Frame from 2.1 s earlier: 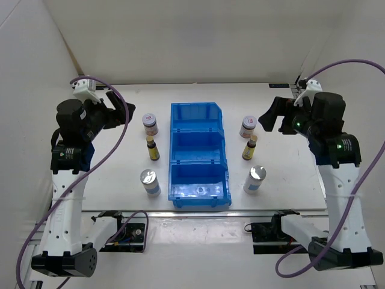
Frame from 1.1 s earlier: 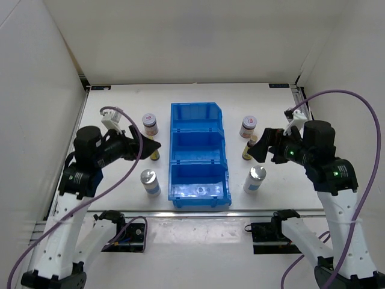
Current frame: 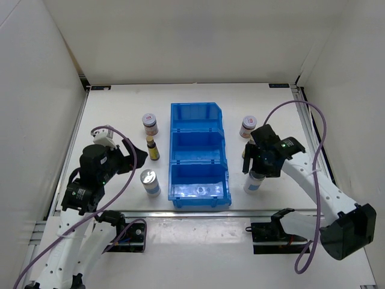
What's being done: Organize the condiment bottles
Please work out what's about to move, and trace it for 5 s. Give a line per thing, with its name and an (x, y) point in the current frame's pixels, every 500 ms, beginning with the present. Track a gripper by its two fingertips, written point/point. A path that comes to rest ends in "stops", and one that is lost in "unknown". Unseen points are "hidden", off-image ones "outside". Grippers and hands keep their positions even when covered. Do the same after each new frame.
blue three-compartment bin: (199, 155) (199, 155) (199, 155) (187, 143) (185, 139) stops
silver-lidded shaker with blue label: (254, 179) (256, 177) (227, 160) (217, 163) (212, 160) (202, 154) (206, 155) (203, 160) (202, 158) (200, 154) (200, 154)
robot's left gripper: (128, 157)/(146, 153) (127, 158)/(145, 153) (126, 159)/(144, 153) (129, 162)/(146, 156) (130, 164)/(147, 158) stops
robot's right gripper: (246, 172)/(266, 175) (252, 169)/(267, 171) (223, 155)/(238, 152) (207, 170)/(220, 165) (207, 165)/(221, 160) (192, 157)/(205, 151) (202, 155)/(215, 149) (197, 159)/(209, 153) (196, 157)/(209, 151) (195, 149)/(212, 141) (215, 133)/(231, 131)

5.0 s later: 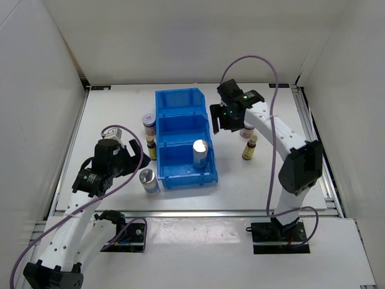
blue three-compartment bin: (185, 139) (184, 139) (185, 139) (189, 145) (196, 148) stops
silver-lidded shaker with blue label: (200, 154) (199, 154) (200, 154) (209, 159) (212, 165) (212, 168) stops
silver-lidded shaker with blue label: (149, 182) (149, 182) (149, 182) (149, 182) (149, 182) (149, 182) (149, 182) (149, 182) (149, 182) (149, 181) (153, 161)
robot's left gripper: (131, 165)/(149, 159) (130, 165)/(148, 158) (130, 165)/(148, 158) (129, 165)/(147, 158) (129, 165)/(147, 158) (129, 165)/(147, 158) (128, 161)/(147, 156) (131, 169)/(151, 163) (139, 177)/(159, 172) (142, 178)/(156, 174) (144, 153)/(160, 150)
robot's right gripper: (215, 133)/(231, 131) (205, 140)/(219, 138) (206, 144)/(211, 144) (213, 147)/(217, 146) (219, 153)/(223, 153) (218, 160)/(232, 159) (213, 132)/(234, 131) (219, 124)/(242, 123) (226, 128)/(249, 126) (229, 132)/(252, 129) (237, 131)/(260, 129)

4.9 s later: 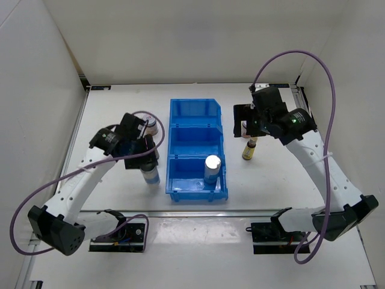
silver-lidded shaker with blue label: (149, 172) (164, 154) (179, 170) (183, 172) stops
small yellow-labelled bottle: (249, 148) (249, 148) (249, 148) (249, 148) (249, 148) (249, 148) (249, 148) (250, 147) (246, 133) (218, 126) (211, 140)
robot's left gripper: (142, 167)/(157, 163) (164, 146)/(180, 145) (174, 164)/(190, 165) (175, 164)/(194, 164) (171, 148)/(192, 148) (127, 136)/(149, 132) (106, 148)/(128, 144) stops
robot's right gripper: (235, 131)/(259, 129) (241, 130)/(265, 128) (246, 133)/(270, 131) (252, 142)/(276, 142) (245, 144)/(267, 144) (244, 145)/(261, 145) (246, 145)/(258, 145) (249, 142)/(256, 142) (247, 128)/(254, 128) (218, 121)/(225, 120) (210, 135)/(216, 133)

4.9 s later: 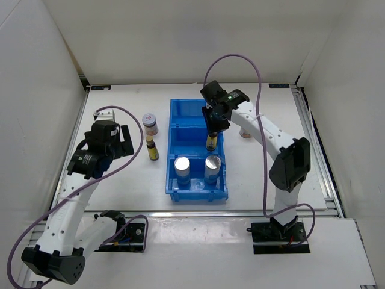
small yellow-labelled bottle: (152, 149) (152, 149) (152, 149) (152, 149) (153, 148) (159, 129) (177, 117) (182, 138) (180, 146) (177, 150) (177, 149)
robot's left gripper: (105, 149)/(128, 145) (107, 153)/(129, 149) (114, 153)/(136, 149) (137, 138)/(157, 135) (146, 141)/(156, 139) (149, 116)/(156, 115) (180, 114)/(188, 115) (181, 133)/(187, 134) (176, 131)/(193, 133) (174, 114)/(194, 116) (161, 134)/(179, 136)
robot's right gripper: (210, 133)/(217, 132) (208, 140)/(214, 138) (204, 134)/(220, 130) (217, 118)/(237, 115) (227, 133)/(247, 129) (231, 131)/(251, 128) (238, 133)/(260, 130) (242, 137)/(265, 134) (245, 135)/(269, 133) (244, 130)/(268, 131) (243, 132)/(267, 132)

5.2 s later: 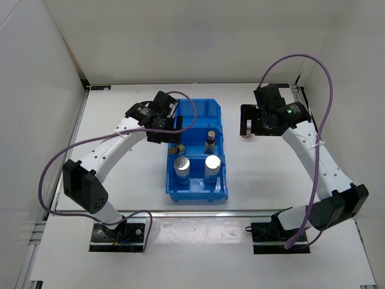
small yellow-labelled bottle: (177, 149) (177, 149) (177, 149) (178, 149) (178, 149) (179, 148) (181, 146) (187, 144) (190, 142) stops
robot's left gripper: (161, 142)/(179, 144) (164, 150)/(178, 151) (165, 152)/(179, 153) (170, 152)/(178, 153) (172, 152)/(178, 152) (174, 146)/(181, 147) (176, 143)/(183, 143) (182, 140)/(188, 141) (185, 136)/(192, 137) (185, 134)/(191, 136) (183, 133)/(194, 135)

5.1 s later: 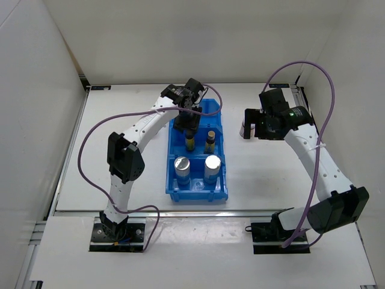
white-lidded spice jar: (248, 127) (248, 127) (248, 127) (248, 127) (246, 124) (226, 107) (215, 105) (211, 113) stops
white-lidded spice jar: (150, 124) (150, 124) (150, 124) (150, 124) (150, 124) (150, 124) (150, 124) (150, 124) (150, 124) (151, 116) (152, 106)
robot's left gripper: (183, 133)/(194, 135) (175, 124)/(194, 127) (126, 117)/(149, 116) (119, 132)/(140, 130) (117, 135)/(138, 132) (117, 137)/(138, 134) (120, 139)/(140, 135) (125, 129)/(145, 125) (137, 114)/(155, 112) (146, 126)/(158, 124) (159, 83)/(173, 83)
robot's right gripper: (247, 137)/(269, 138) (248, 135)/(270, 136) (240, 122)/(260, 124) (242, 125)/(261, 126) (242, 124)/(255, 125) (218, 99)/(232, 97) (206, 117)/(218, 115) (203, 115)/(220, 112) (223, 92)/(246, 88) (236, 110)/(260, 107) (243, 122)/(267, 119)

